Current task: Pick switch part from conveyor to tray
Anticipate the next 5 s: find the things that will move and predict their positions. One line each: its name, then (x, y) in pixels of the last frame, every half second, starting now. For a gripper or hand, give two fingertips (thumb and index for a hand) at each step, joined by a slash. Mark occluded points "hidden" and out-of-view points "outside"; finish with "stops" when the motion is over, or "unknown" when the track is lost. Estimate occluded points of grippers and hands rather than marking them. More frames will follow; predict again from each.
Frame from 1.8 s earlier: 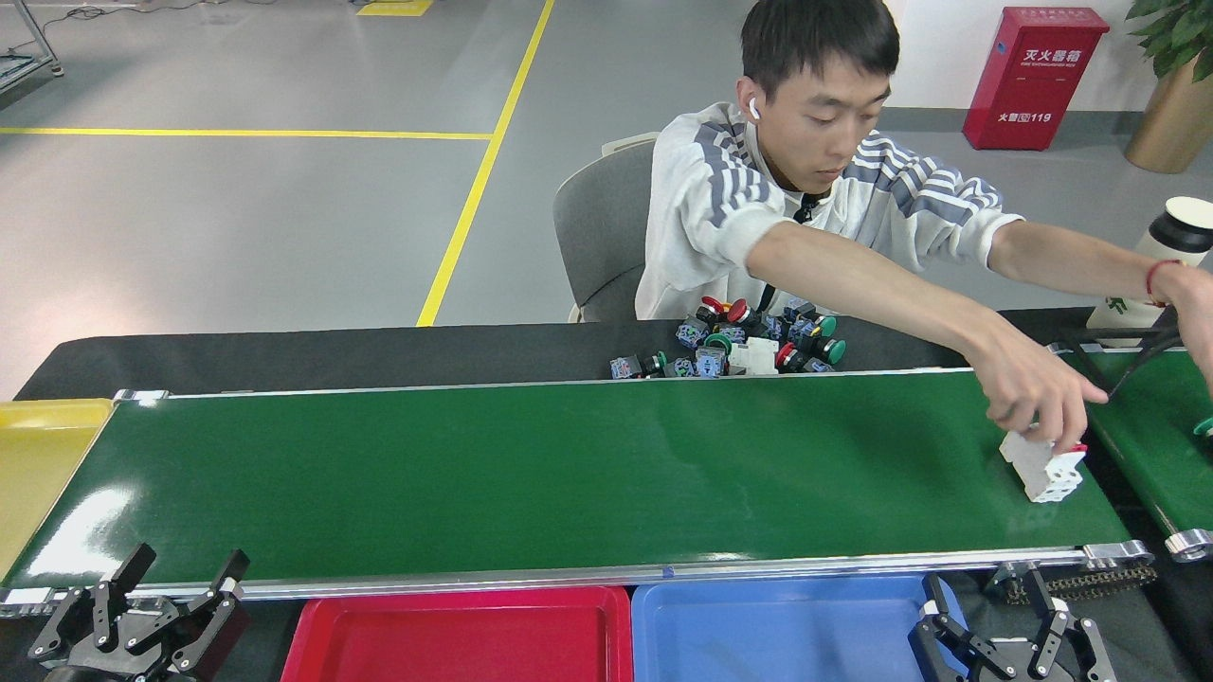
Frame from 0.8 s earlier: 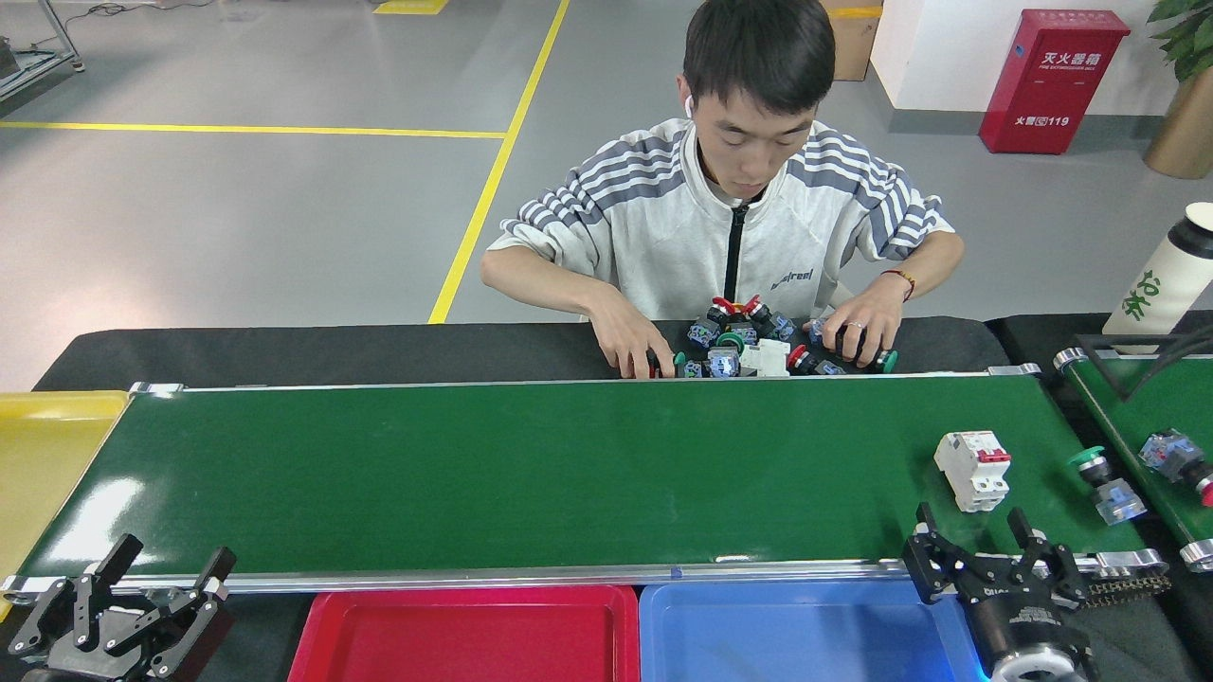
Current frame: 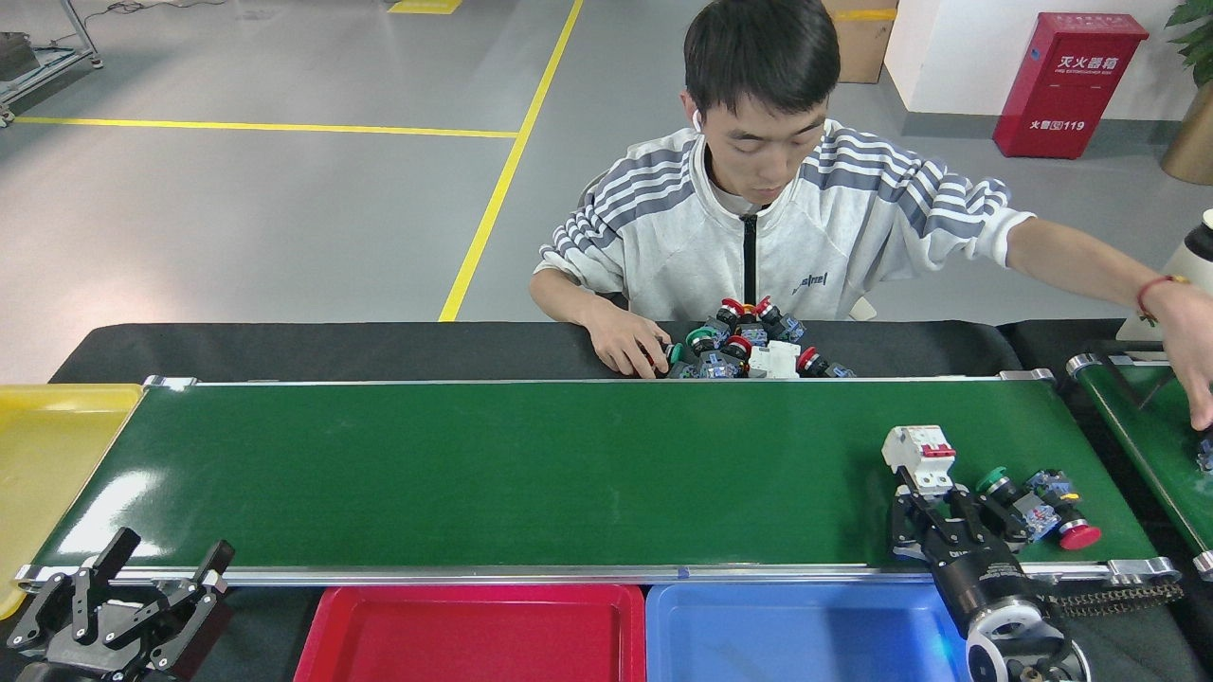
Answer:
white circuit breaker: (919, 460) (807, 590) (803, 639) (801, 673) (805, 675) (809, 676) (812, 677) (823, 680) (806, 676) stops
green push button switch: (1016, 504) (971, 502) (928, 502) (887, 503) (851, 505) (812, 506) (727, 530) (519, 633) hidden hidden hidden
red push button switch: (1063, 510) (1019, 508) (976, 508) (934, 509) (894, 512) (855, 512) (765, 524) (563, 607) stops
green push button switch with yellow collar: (1205, 451) (1159, 438) (1084, 437) (1023, 437) (993, 441) (965, 445) (931, 446) (896, 447) (851, 445) (808, 442) (768, 441)
green mushroom button switch: hidden (1206, 440) (1143, 441) (1088, 443) (1050, 448) (1008, 449) (972, 449) (935, 451) (888, 449) (844, 447) (802, 446)
red push button switch: (823, 366) (831, 365) (1039, 420) (1167, 463) (1121, 481) (1094, 502) (1057, 503) (1019, 506) (972, 502) (926, 499) (892, 494)
green mushroom button switch: (652, 358) (646, 324) (644, 330) (644, 330) (648, 320) hidden hidden (1176, 463) (1097, 486) (1018, 503) (962, 507)
red push button switch: (779, 320) (777, 320) (774, 320) (775, 317) (785, 311) hidden hidden hidden (1144, 505) (1076, 511) (1031, 511)
red push button switch: (745, 335) (747, 333) (744, 333) (744, 333) (745, 332) hidden hidden (1203, 507) (1149, 535) (1091, 546) (1044, 544)
green push button switch: (692, 356) (684, 358) (685, 359) (688, 360) (695, 360) (705, 362) (707, 362) (712, 364) (672, 361) (955, 392) (1170, 440)
white circuit breaker: (773, 360) (771, 360) (768, 360) (766, 360) (771, 360) (783, 362) (785, 362) (804, 364) (851, 348) hidden hidden
hand on the left: (671, 343)/(665, 371) (642, 301)/(633, 332) (640, 307)/(630, 338) (639, 307)/(630, 340) (785, 323)/(780, 360) (1164, 359)/(1161, 405) (965, 273)/(963, 302) (748, 319)/(752, 351) (708, 326)/(702, 356) (997, 353)/(993, 392) (1044, 317)/(1039, 356)
hand on the right: (1198, 421)/(1211, 407) (805, 359)/(813, 372) (886, 317)/(906, 335) (895, 288)/(913, 311) (781, 290)/(773, 316) outside (1010, 299)/(1028, 322) (777, 359)/(801, 378) (835, 343)/(866, 366) outside outside
robot's left gripper: (140, 539)/(228, 550) (133, 540)/(222, 551) (143, 572)/(234, 578) (157, 574)/(247, 579) (169, 573)/(257, 579) (192, 567)/(278, 576) stops
robot's right gripper: (917, 470)/(916, 470) (856, 585)/(795, 635) (906, 574)/(830, 587) (968, 567)/(883, 556) (938, 543)/(856, 541) (841, 510)/(819, 512) (743, 504)/(737, 507) (570, 561)/(530, 647) (809, 554)/(734, 572) (922, 551)/(837, 537) (840, 484)/(761, 481)

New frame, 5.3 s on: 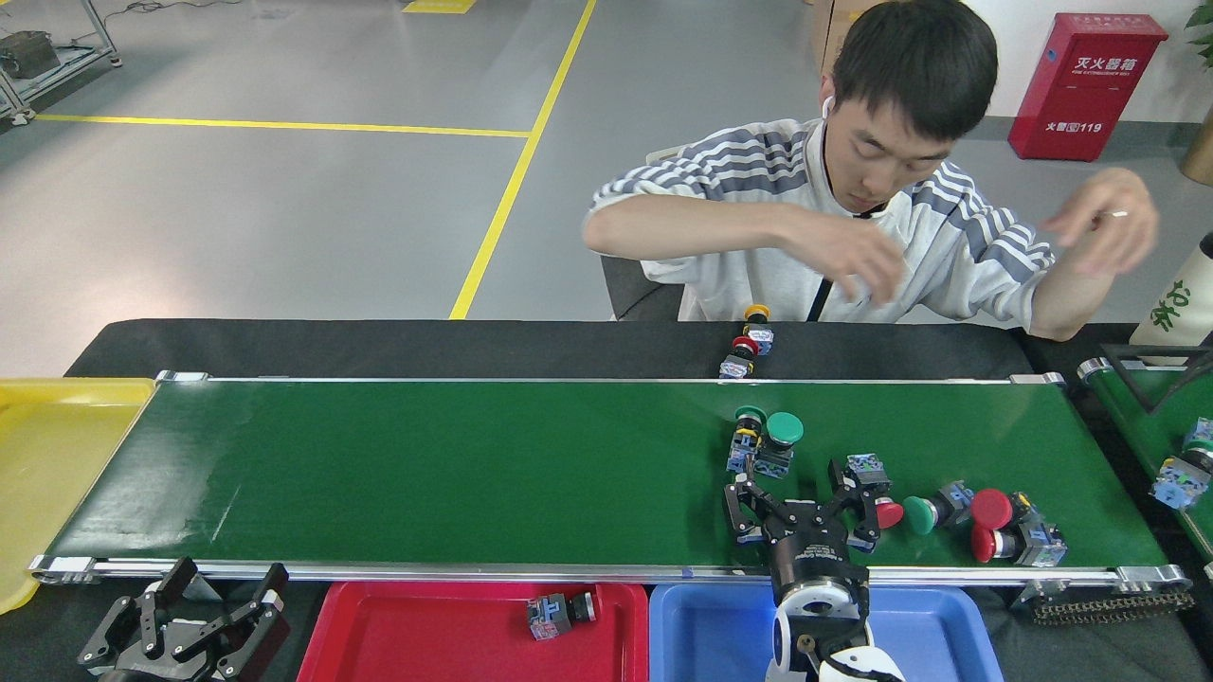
white circuit breaker: (804, 674) hidden hidden (806, 673) (800, 671) (780, 662) (762, 659) (758, 661) (767, 662) (777, 663) hidden
red push button switch: (565, 612) (567, 610) (567, 610) hidden (554, 610) (532, 617) (515, 619) (512, 619) (523, 617) (538, 613) (541, 612)
green push button switch with yellow collar: (745, 441) (710, 413) (676, 407) (635, 407) (589, 408) (526, 412) (467, 417) (430, 426) (399, 506) (403, 606) (450, 637)
green mushroom button switch: (777, 445) (744, 447) (663, 472) (509, 567) (478, 651) (454, 666) (439, 671) (436, 673) (446, 669) (462, 666) (473, 669)
red push button switch: (874, 491) (840, 491) (795, 490) (750, 489) (701, 488) (638, 487) (577, 489) (533, 493) (491, 487) (449, 478) (411, 477)
green mushroom button switch: (938, 506) (907, 508) (860, 507) (812, 504) (761, 503) (696, 499) (636, 499) (591, 501) (539, 480) (486, 453) (448, 450)
red push button switch: (1004, 511) (967, 513) (917, 511) (869, 509) (818, 505) (753, 500) (692, 497) (637, 505) (578, 492) (529, 470) (496, 467)
red push button switch: (1018, 544) (984, 547) (935, 545) (886, 543) (834, 540) (768, 533) (705, 529) (656, 527) (598, 508) (543, 482) (516, 474)
green push button switch: (1188, 466) (1068, 457) (1028, 457) (983, 454) (933, 450) (866, 439) (804, 433) (762, 434) (740, 439) (723, 445) (690, 447)
red push button switch: hidden (1181, 453) (1111, 507) (1062, 506) (1011, 502) (941, 487) (875, 477) (831, 478) (808, 485) (788, 493) (753, 496)
white circuit breaker: hidden hidden (1183, 449) (1128, 457) (1071, 476) (997, 461) (932, 451) (888, 451) (866, 460) (847, 470) (813, 473)
red push button switch: (739, 360) (742, 360) (770, 360) hidden (1185, 408) (1102, 454) (990, 455) (942, 459) (921, 468) (904, 480) (870, 485)
yellow push button switch: (758, 330) (770, 331) (790, 311) hidden hidden (1131, 381) (1073, 379) (1008, 377) (960, 379) (940, 387) (914, 392)
hand on the left: (898, 265)/(887, 297) (785, 336)/(770, 367) (910, 297)/(909, 343) (1168, 291)/(1170, 315) (934, 171)/(950, 167) (690, 136)/(716, 129) (631, 148)/(656, 140) (625, 154)/(648, 146) (642, 156)/(666, 147) (667, 158)/(691, 147) (674, 159)/(697, 148)
hand on the right: (1048, 235)/(1065, 243) (886, 265)/(865, 259) (911, 248)/(892, 242) (949, 206)/(934, 202) (906, 212)/(887, 201) (720, 278)/(717, 300) (656, 289)/(651, 312) (651, 291)/(647, 314) (668, 293)/(663, 314) (689, 294)/(684, 315) (693, 296)/(688, 316)
robot's left gripper: (197, 567)/(282, 574) (214, 562)/(298, 571) (209, 564)/(293, 572) (311, 503)/(387, 528) (344, 501)/(421, 530) (461, 446)/(530, 469) (430, 412)/(499, 423) (446, 430)/(449, 431) (363, 520)/(367, 521) (366, 604)/(433, 650) (212, 615)/(299, 618)
robot's right gripper: (832, 464)/(754, 461) (749, 425)/(720, 427) (703, 426)/(701, 427) (502, 538)/(439, 609) (503, 562)/(442, 637) (748, 558)/(665, 572) (823, 529)/(739, 540) (745, 484)/(682, 525) (645, 460)/(587, 504) (554, 481)/(553, 482) (508, 466)/(507, 467)

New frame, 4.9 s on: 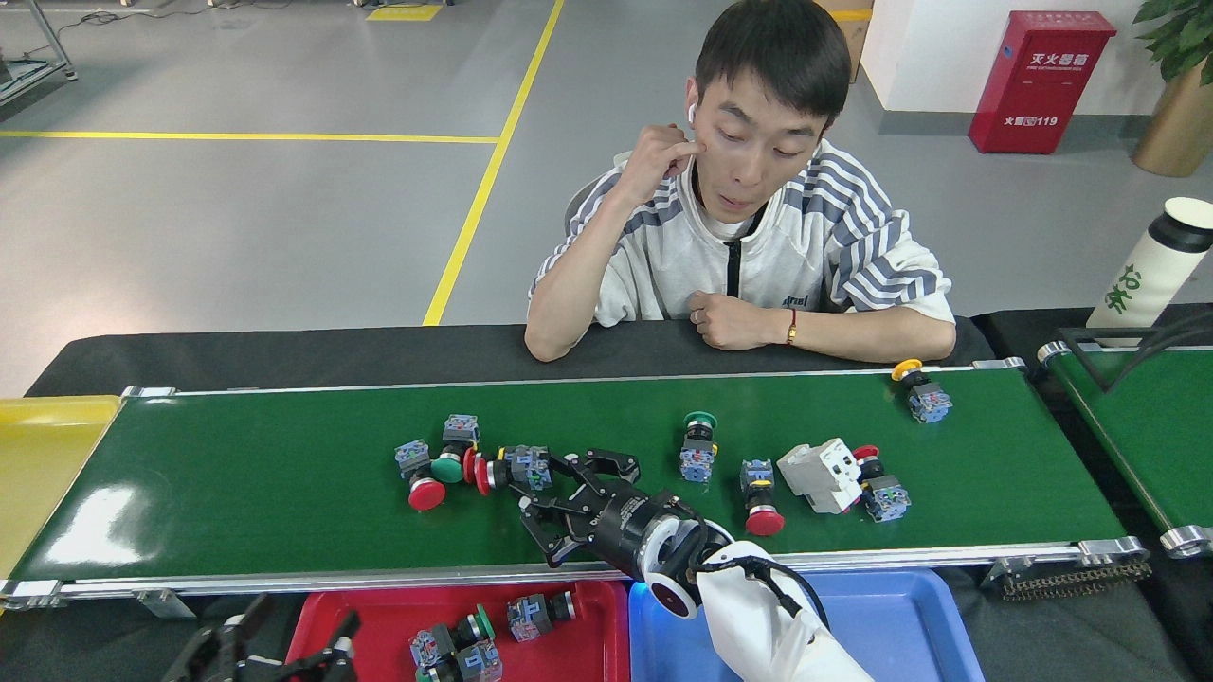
white circuit breaker: hidden (779, 659) (764, 657) (754, 654) (754, 654) hidden hidden (765, 659) (760, 657) (749, 653) (746, 652)
red push button switch: (542, 612) (531, 614) (514, 621) (506, 621) (509, 621) (514, 621) (516, 621) (518, 623) (518, 627) (508, 629) (503, 629)
green push button switch with yellow collar: (451, 637) (440, 642) (423, 651) (415, 654) (418, 653) (424, 652) (427, 653) (430, 657) (426, 662) (416, 665) (412, 665)
green mushroom button switch: (474, 669) (465, 671) (452, 676) (445, 678) (447, 678) (452, 677) (455, 678) hidden hidden hidden hidden
red push button switch: (419, 475) (360, 484) (296, 496) (268, 483) (251, 492) (262, 558) (377, 642) (373, 647) (357, 651) (348, 656) (344, 657)
green mushroom button switch: (455, 449) (399, 456) (336, 467) (311, 459) (303, 457) (283, 467) (249, 469) (208, 473) (160, 480) (100, 494) (51, 499)
red push button switch: (504, 466) (442, 471) (379, 483) (351, 474) (350, 471) (352, 471) (316, 474) (274, 479) (225, 487) (170, 499) (149, 511)
green push button switch: (697, 447) (642, 449) (584, 453) (545, 456) (511, 461) (479, 463) (444, 465) (403, 470) (358, 477) (301, 488) (253, 495)
red push button switch: (760, 496) (703, 496) (643, 500) (602, 502) (565, 508) (529, 513) (491, 518) (448, 523) (399, 530) (341, 540) (290, 549)
white circuit breaker: (821, 474) (762, 472) (702, 474) (662, 475) (625, 474) (590, 468) (554, 474) (513, 479) (466, 485) (411, 494) (363, 501)
red push button switch: (877, 485) (820, 481) (760, 479) (719, 479) (687, 483) (664, 488) (618, 531) (496, 653) (479, 679) (469, 680) (465, 680)
yellow push button switch: (921, 392) (866, 389) (808, 385) (769, 384) (740, 389) (714, 391) (684, 395) (649, 399) (607, 402) (556, 406) (512, 410)
hand on the left: (677, 159)/(699, 148) (657, 161)/(680, 150) (630, 159)/(653, 148) (609, 157)/(630, 143) (613, 159)/(633, 145) (625, 205)/(637, 204) (624, 309)/(620, 336) (543, 306)/(536, 331) (453, 296)/(441, 323) (383, 292)/(372, 325) (361, 280)/(353, 313)
hand on the right: (696, 296)/(690, 316) (680, 296)/(674, 316) (657, 296)/(653, 316) (645, 296)/(639, 316) (649, 297)/(644, 316) (653, 299)/(653, 319) (638, 305)/(643, 325) (572, 307)/(575, 326) (463, 293)/(454, 318) (394, 288)/(383, 312) (370, 281)/(361, 304)
robot's left gripper: (253, 608)/(335, 620) (149, 624)/(245, 611) (279, 513)/(360, 511) (285, 487)/(294, 487) (277, 492)/(281, 492) (243, 590)/(248, 591) (361, 640)/outside (142, 649)/(234, 651) (151, 565)/(240, 558) (130, 518)/(200, 506) (159, 508)/(162, 508)
robot's right gripper: (524, 467)/(523, 468) (470, 573)/(429, 662) (660, 526)/(590, 565) (802, 517)/(720, 518) (736, 496)/(659, 505) (681, 475)/(676, 476) (600, 526)/(568, 552) (520, 603)/outside (867, 539)/(785, 547) (909, 541)/(823, 542) (879, 550)/(796, 557)

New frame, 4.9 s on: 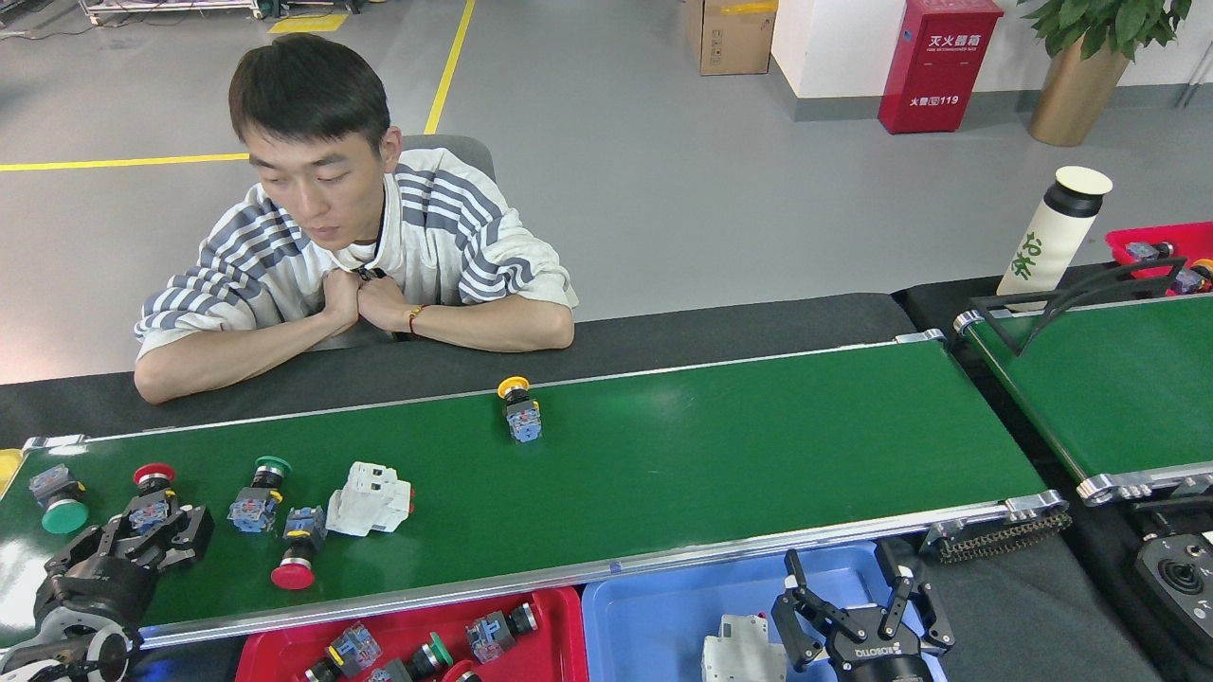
white circuit breaker: (745, 652) (749, 654) (756, 657) (760, 659) (760, 659) (758, 658) (753, 656) (756, 657) (758, 659) (750, 658) (713, 652)
red push button switch: (502, 629) (506, 631) (513, 629) (523, 627) (523, 627) (521, 627) (518, 627) (521, 627) (521, 627) (518, 629) (481, 641)
red push button switch: (343, 657) (347, 657) (352, 656) (356, 654) (356, 654) (355, 654) (351, 654) (354, 654) (354, 654) (339, 661) (311, 671)
green mushroom button switch: (59, 498) (21, 502) hidden hidden hidden hidden hidden hidden hidden hidden hidden
red push button switch: (152, 502) (144, 548) (407, 652) (465, 641) (466, 640) (465, 640) (461, 639) (462, 640) (464, 640) (466, 647) (447, 659)
green push button switch: (262, 494) (223, 498) (193, 498) (158, 500) (121, 502) (75, 510) (27, 519) (2, 508) hidden hidden hidden
red push button switch: (299, 548) (257, 553) (221, 553) (185, 557) (144, 559) (107, 562) (89, 565) (121, 583) (349, 661) (393, 650) (360, 663)
white circuit breaker: (372, 500) (331, 506) (297, 506) (260, 510) (220, 512) (174, 515) (127, 513) (93, 515) (55, 519) (25, 525) hidden
red push button switch: (464, 680) (468, 680) (474, 680) (479, 680) (479, 680) (478, 680) (474, 680) (478, 680) (478, 680) (497, 680) (487, 680)
yellow push button switch: (519, 409) (487, 415) (460, 417) (429, 421) (394, 422) (354, 429) (311, 434) (277, 438) (244, 440) (190, 452) (119, 477)
hand on the left: (360, 278)/(352, 313) (362, 284)/(355, 316) (371, 279)/(365, 313) (377, 280)/(371, 314) (379, 278)/(373, 313) (375, 280)/(370, 314) (372, 282)/(366, 316) (373, 282)/(368, 316) (375, 280)/(370, 316) (365, 285)/(359, 320) (303, 304)/(294, 342)
hand on the right: (370, 280)/(360, 303) (374, 284)/(362, 307) (382, 282)/(373, 305) (388, 282)/(379, 305) (390, 280)/(381, 305) (387, 282)/(377, 306) (383, 284)/(372, 307) (385, 284)/(375, 307) (387, 284)/(377, 307) (377, 287)/(365, 310) (315, 306)/(301, 329)
robot's left gripper: (164, 504)/(167, 503) (158, 553)/(162, 553) (404, 643)/outside (172, 653)/(253, 671) (16, 626)/(118, 607) (65, 552)/(142, 542) (107, 547)/(113, 546) (150, 571)/(156, 573) (366, 648)/(395, 680) (212, 639)/(287, 670) outside/(42, 671)
robot's right gripper: (882, 550)/(798, 556) (879, 550)/(795, 557) (893, 548)/(808, 558) (895, 568)/(809, 578) (897, 571)/(811, 581) (896, 571)/(810, 581) (882, 574)/(797, 586) (882, 576)/(797, 588) (884, 577)/(798, 589) (885, 576)/(799, 589) (813, 548)/(732, 575)

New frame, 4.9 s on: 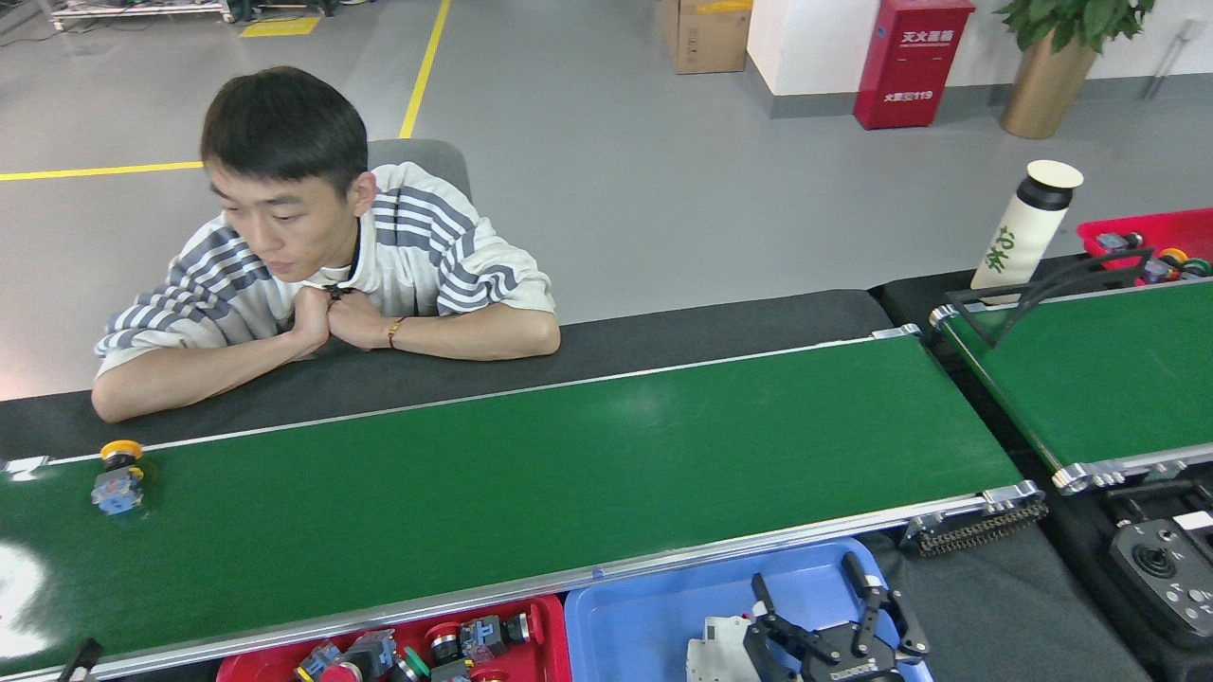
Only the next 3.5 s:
white circuit breaker: (728, 654) (660, 645) (623, 642) (614, 642) (618, 642) (665, 647) (732, 656) (782, 668)
red push button switch: (497, 635) (424, 665) (391, 678) (385, 680) (388, 679) (430, 661) (499, 634) (553, 619)
green push button switch with yellow collar: (394, 671) hidden hidden hidden hidden hidden (425, 661) (445, 654)
red push button switch: (311, 671) hidden hidden hidden hidden hidden (339, 652) (366, 637)
red push button switch: (447, 659) hidden hidden hidden hidden (406, 678) (449, 661) (502, 644)
red push button switch: (360, 663) hidden hidden hidden hidden (326, 678) (365, 659) (417, 633)
red push button switch: (487, 680) hidden hidden hidden hidden hidden (519, 678) (541, 676)
yellow push button switch: (119, 477) hidden hidden hidden hidden hidden (245, 540) (310, 585)
hand on the left: (330, 294)/(322, 332) (202, 342)/(191, 382) (122, 372)/(112, 416) (100, 381)/(91, 426) (106, 377)/(97, 423) (198, 339)/(189, 381) (329, 293)/(318, 332) (422, 269)/(408, 305)
hand on the right: (343, 296)/(330, 318) (211, 343)/(196, 368) (130, 373)/(114, 399) (108, 381)/(93, 407) (114, 378)/(99, 405) (206, 340)/(192, 365) (336, 297)/(322, 320) (426, 274)/(412, 296)
robot's left gripper: outside/(85, 651) outside outside outside outside outside (133, 530)/(135, 531) (313, 622)/(317, 627)
robot's right gripper: (836, 556)/(753, 577) (732, 517)/(658, 559) (687, 500)/(618, 548) (684, 493)/(615, 542) (682, 493)/(613, 542) (782, 473)/(703, 499) (950, 494)/(861, 493) (995, 507)/(903, 499)

